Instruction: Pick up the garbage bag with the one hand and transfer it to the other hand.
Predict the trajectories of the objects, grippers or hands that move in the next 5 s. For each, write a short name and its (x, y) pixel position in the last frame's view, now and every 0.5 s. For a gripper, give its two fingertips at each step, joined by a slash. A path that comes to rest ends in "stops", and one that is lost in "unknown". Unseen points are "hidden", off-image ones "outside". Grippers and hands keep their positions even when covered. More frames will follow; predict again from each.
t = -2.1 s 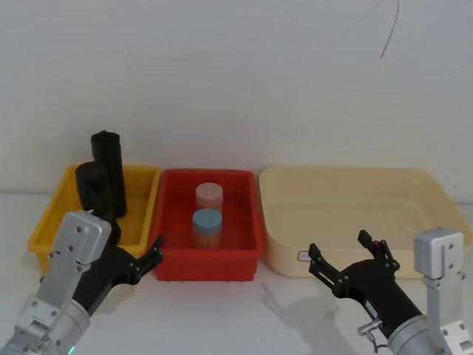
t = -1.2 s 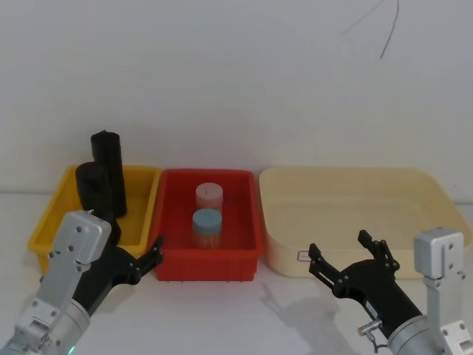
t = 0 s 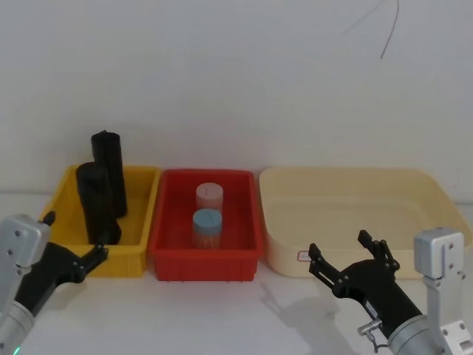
black garbage bag roll: (98, 203) (98, 203) (98, 203) (98, 203) (98, 203) (100, 203) (101, 203) (101, 199) (116, 176) (162, 151) (208, 154)
robot's left gripper: (55, 213)/(105, 234) (44, 211)/(93, 229) (50, 203)/(97, 219) (58, 188)/(103, 204) (72, 183)/(115, 198) (76, 179)/(117, 192) (89, 179)/(114, 186) (93, 175)/(113, 182) (103, 148)/(124, 158) (152, 114)/(174, 128) (211, 119)/(230, 134)

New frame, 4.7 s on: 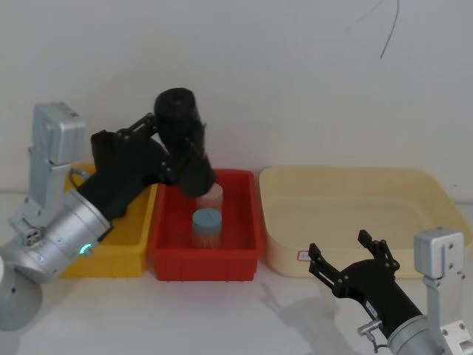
black garbage bag roll: (185, 143) (224, 162) (252, 176) (264, 181) (268, 183) (269, 184) (269, 184) (269, 184) (269, 184) (271, 183) (291, 174)
robot's left gripper: (179, 109)/(200, 124) (224, 129)/(243, 143) (252, 143)/(269, 157) (263, 147)/(280, 161) (266, 149)/(283, 162) (267, 149)/(283, 163) (267, 149)/(284, 163) (267, 149)/(284, 163) (267, 149)/(284, 163) (267, 149)/(284, 163) (261, 144)/(291, 169)
robot's right gripper: (311, 249)/(358, 235) (311, 249)/(358, 235) (311, 249)/(358, 235) (307, 251)/(354, 235) (288, 261)/(333, 236) (271, 261)/(314, 230) (264, 248)/(306, 216) (250, 234)/(292, 202) (256, 218)/(295, 194) (264, 212)/(287, 199) (268, 208)/(290, 196)

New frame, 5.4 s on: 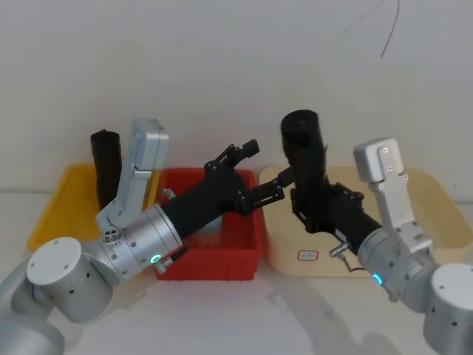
black garbage bag roll: (308, 166) (363, 152) (394, 173) (408, 208) stops
robot's left gripper: (258, 143)/(293, 171) (258, 143)/(293, 171) (258, 143)/(293, 172) (258, 143)/(293, 171) (233, 128)/(270, 156) (161, 86)/(204, 113) (92, 64)/(143, 92) (72, 59)/(126, 87) (66, 58)/(121, 86) stops
robot's right gripper: (294, 193)/(316, 184) (344, 174)/(366, 168) (382, 169)/(417, 163) (375, 156)/(418, 146) (343, 134)/(386, 120) (306, 147)/(346, 131) (255, 175)/(292, 155) (222, 205)/(257, 183) (205, 230)/(238, 207) (190, 235)/(223, 212) (189, 226)/(221, 205)

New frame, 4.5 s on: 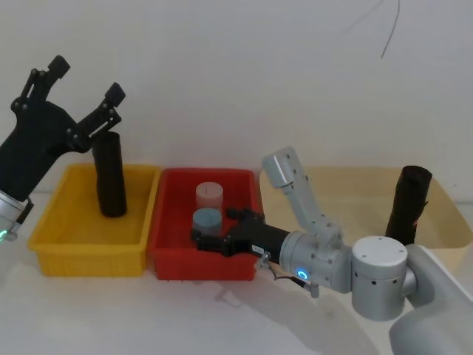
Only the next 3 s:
toothpick jar with blue lid: (207, 230) (207, 230) (207, 230) (207, 230) (207, 224) (222, 192) (265, 170)
robot's right gripper: (190, 235)/(223, 212) (189, 226)/(221, 205) (190, 231)/(222, 208) (189, 233)/(219, 210) (192, 224)/(213, 209) (204, 182)/(227, 170) (260, 147)/(284, 137)

